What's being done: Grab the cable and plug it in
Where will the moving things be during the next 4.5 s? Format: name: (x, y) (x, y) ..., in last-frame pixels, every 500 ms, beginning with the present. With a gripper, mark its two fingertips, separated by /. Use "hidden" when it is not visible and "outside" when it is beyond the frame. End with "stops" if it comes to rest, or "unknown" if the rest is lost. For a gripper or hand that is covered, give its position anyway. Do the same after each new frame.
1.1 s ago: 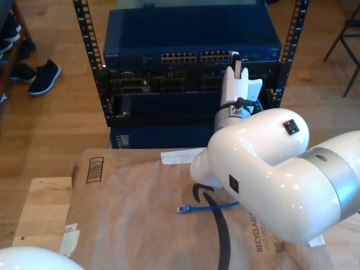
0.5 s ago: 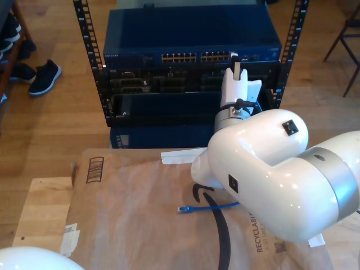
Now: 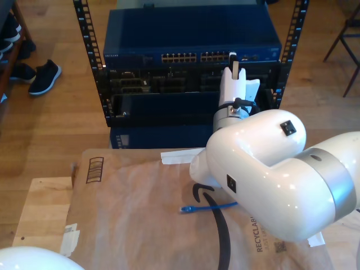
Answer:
robot's right gripper: (232, 58)/(232, 61) (230, 56)/(229, 59) (228, 59)/(227, 69) (232, 55)/(230, 65) (250, 79)/(249, 96) (262, 107)/(268, 133) (341, 119)/(358, 154) outside outside outside

